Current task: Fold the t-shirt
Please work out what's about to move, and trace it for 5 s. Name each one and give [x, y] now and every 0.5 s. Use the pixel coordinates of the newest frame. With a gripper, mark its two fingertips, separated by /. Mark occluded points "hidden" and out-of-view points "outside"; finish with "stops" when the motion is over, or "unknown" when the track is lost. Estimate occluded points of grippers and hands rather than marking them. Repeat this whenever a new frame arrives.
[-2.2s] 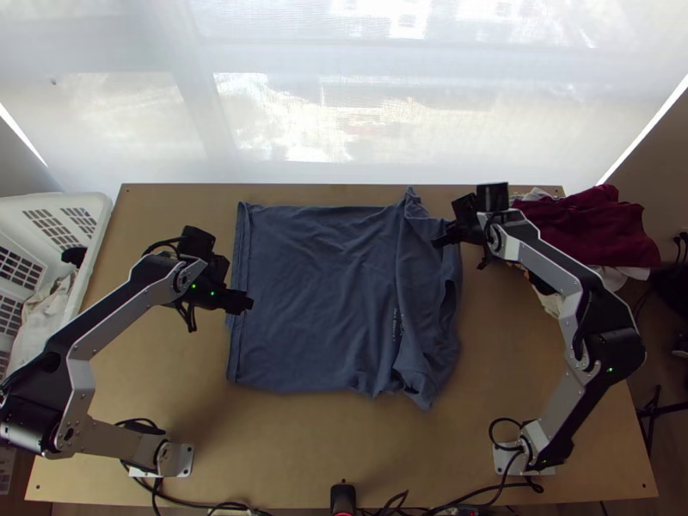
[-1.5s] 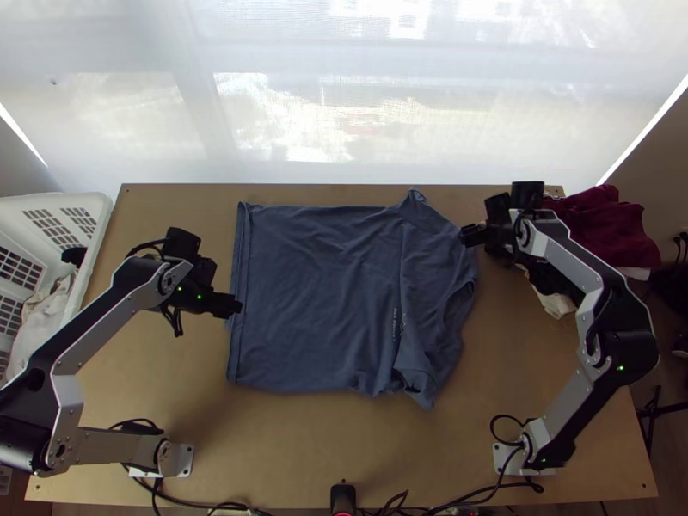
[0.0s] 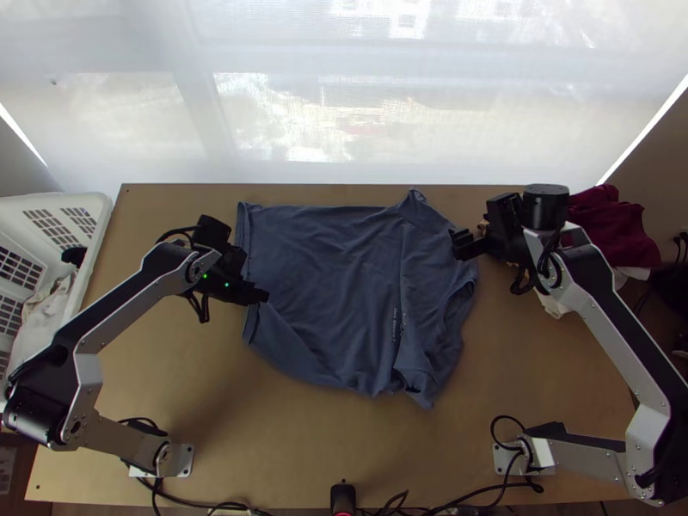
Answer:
blue t-shirt: [357, 290] [364, 284] [365, 283] [365, 283] [365, 283] [363, 286] [352, 295] [340, 305] [332, 312] stops
robot's left gripper: [257, 301]/[257, 301] [278, 257]/[278, 257] [266, 261]/[290, 261] [250, 282]/[273, 285] [262, 289]/[272, 292] [262, 293]/[262, 293] [215, 317]/[215, 317] [192, 373]/[192, 373] [164, 406]/[164, 406] [164, 400]/[164, 400] [171, 391]/[171, 391]
robot's right gripper: [445, 229]/[482, 213] [444, 236]/[481, 221] [441, 244]/[477, 228] [440, 242]/[476, 227] [443, 243]/[480, 228] [428, 273]/[462, 250] [417, 314]/[447, 283] [419, 310]/[450, 279] [419, 329]/[447, 296] [427, 410]/[443, 368] [410, 412]/[422, 375]

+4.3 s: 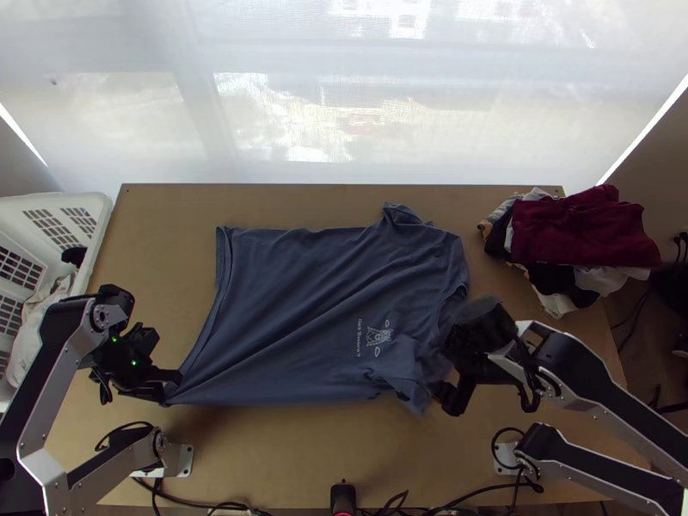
blue t-shirt: [329, 314] [329, 314] [329, 314] [326, 306] [322, 297] [321, 296] [321, 297] [321, 297] [321, 296] [324, 298] [333, 306]
robot's left gripper: [163, 403]/[163, 403] [170, 394]/[170, 394] [172, 387]/[172, 387] [173, 386]/[173, 386] [179, 384]/[179, 384] [185, 381]/[185, 381] [186, 379]/[186, 379] [186, 379]/[186, 379] [188, 377]/[188, 377] [187, 376]/[187, 376] [183, 367]/[183, 367]
robot's right gripper: [423, 386]/[443, 346] [417, 415]/[430, 375] [408, 396]/[411, 386] [415, 348]/[415, 347] [408, 306]/[410, 304] [404, 310]/[424, 282] [406, 370]/[420, 335] [395, 364]/[409, 332] [398, 339]/[402, 332] [421, 335]/[421, 335] [441, 375]/[441, 375]

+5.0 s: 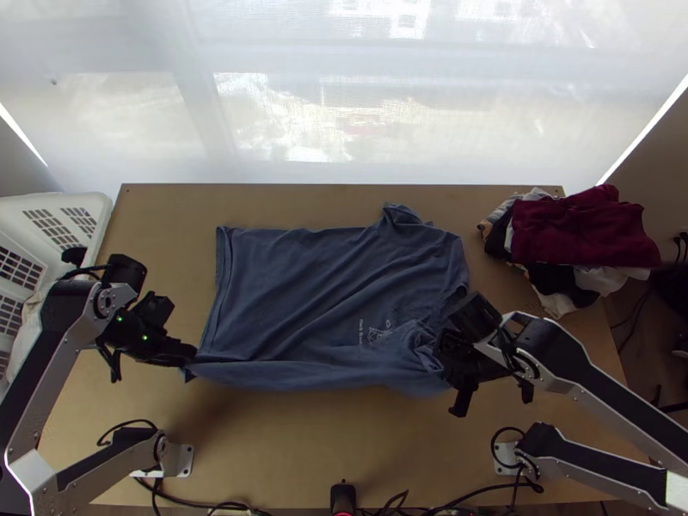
blue t-shirt: [333, 306] [339, 316] [335, 324] stops
robot's left gripper: [183, 367]/[183, 367] [185, 383]/[185, 383] [192, 405]/[192, 405] [184, 390]/[199, 398] [185, 358]/[210, 370] [195, 298]/[221, 308] [196, 243]/[223, 248] [208, 227]/[232, 230] [217, 230]/[236, 231] [227, 235]/[229, 236] [227, 239]/[227, 239]
robot's right gripper: [441, 375]/[441, 375] [462, 419]/[462, 418] [452, 441]/[452, 440] [453, 466]/[455, 423] [427, 411]/[439, 369] [411, 343]/[435, 309] [414, 306]/[443, 277] [418, 285]/[450, 260] [421, 287]/[453, 263] [419, 282]/[451, 258] [415, 226]/[447, 208]

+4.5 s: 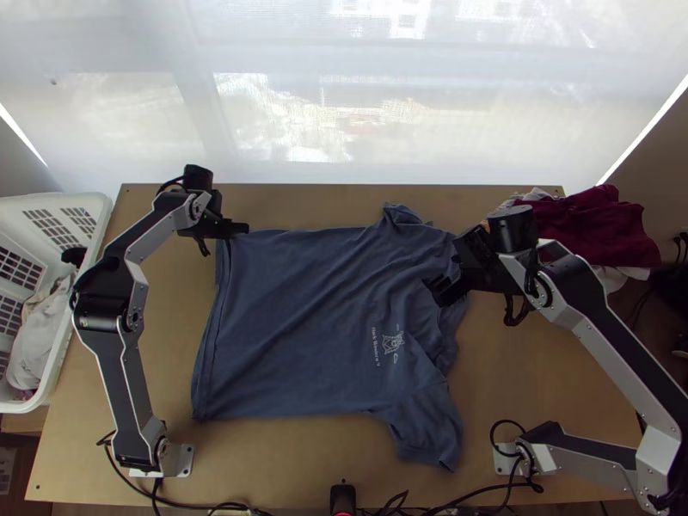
blue t-shirt: [338, 328] [338, 328] [338, 328] [338, 328] [338, 328] [338, 325] [335, 317] [331, 305] [330, 310] [331, 320] [331, 330]
robot's left gripper: [227, 235]/[229, 236] [227, 239]/[227, 239] [227, 239]/[227, 239] [230, 243]/[230, 243] [229, 243]/[229, 243] [222, 235]/[222, 235] [209, 218]/[209, 218] [202, 200]/[202, 200] [203, 197]/[203, 197] [207, 214]/[207, 214] [202, 246]/[202, 246]
robot's right gripper: [419, 282]/[451, 258] [415, 226]/[447, 208] [399, 222]/[426, 208] [399, 218]/[423, 207] [406, 210]/[407, 209] [413, 199]/[413, 199] [415, 183]/[415, 183] [411, 170]/[412, 170] [416, 182]/[416, 182] [420, 204]/[420, 204] [428, 237]/[428, 237]

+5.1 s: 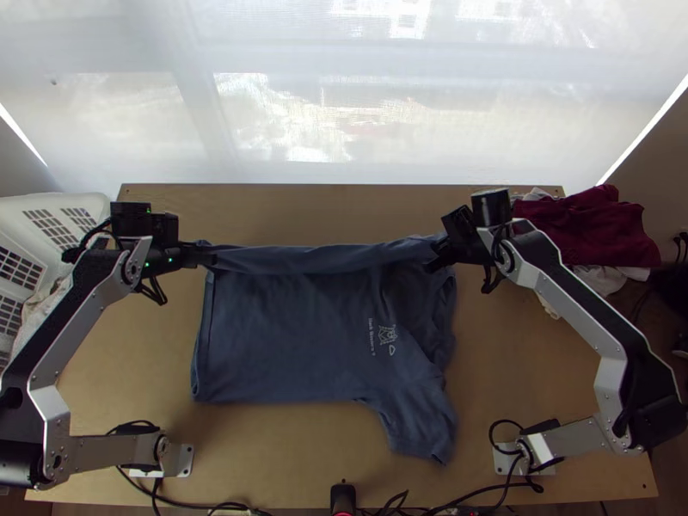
robot's left gripper: [202, 251]/[202, 251] [200, 272]/[200, 272] [202, 289]/[202, 289] [206, 309]/[206, 309] [189, 326]/[212, 329] [186, 368]/[211, 371] [190, 385]/[210, 387] [198, 389]/[202, 390] [202, 387]/[202, 387] [201, 378]/[201, 378] [198, 372]/[198, 372]
robot's right gripper: [429, 243]/[429, 243] [431, 270]/[432, 270] [429, 297]/[429, 296] [428, 314]/[430, 312] [420, 320]/[449, 299] [428, 318]/[459, 297] [432, 322]/[463, 297] [430, 332]/[459, 303] [440, 429]/[454, 387] [444, 459]/[445, 414] [443, 459]/[438, 416]

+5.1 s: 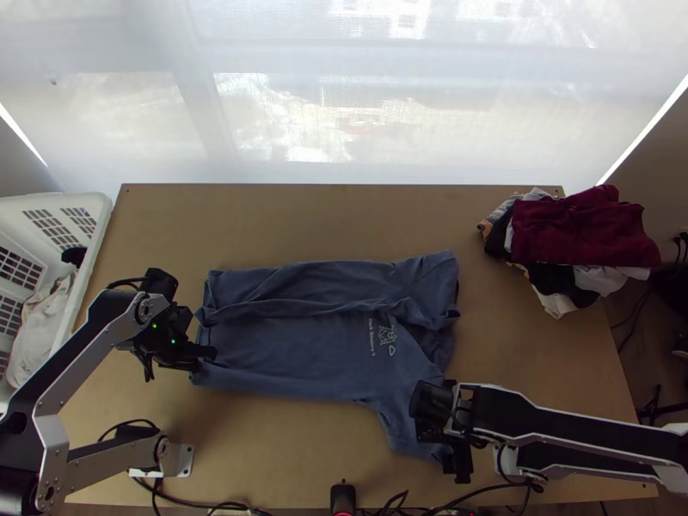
blue t-shirt: [338, 341] [337, 340] [336, 334] [334, 323] [333, 311] [332, 304] [336, 296] [340, 291] [340, 292] [338, 294] [335, 296]
robot's left gripper: [197, 372]/[197, 372] [197, 372]/[197, 372] [197, 366]/[197, 366] [192, 361]/[192, 361] [192, 338]/[192, 338] [195, 306]/[195, 306] [201, 274]/[201, 274] [210, 263]/[210, 263] [217, 269]/[217, 269] [200, 271]/[228, 272] [194, 291]/[223, 294]
robot's right gripper: [441, 458]/[437, 417] [431, 434]/[431, 433] [430, 395]/[430, 394] [439, 343]/[439, 343] [443, 300]/[443, 300] [445, 264]/[445, 264] [448, 236]/[448, 235] [442, 227]/[442, 227] [438, 236]/[442, 232] [418, 242]/[447, 218] [385, 273]/[412, 244]

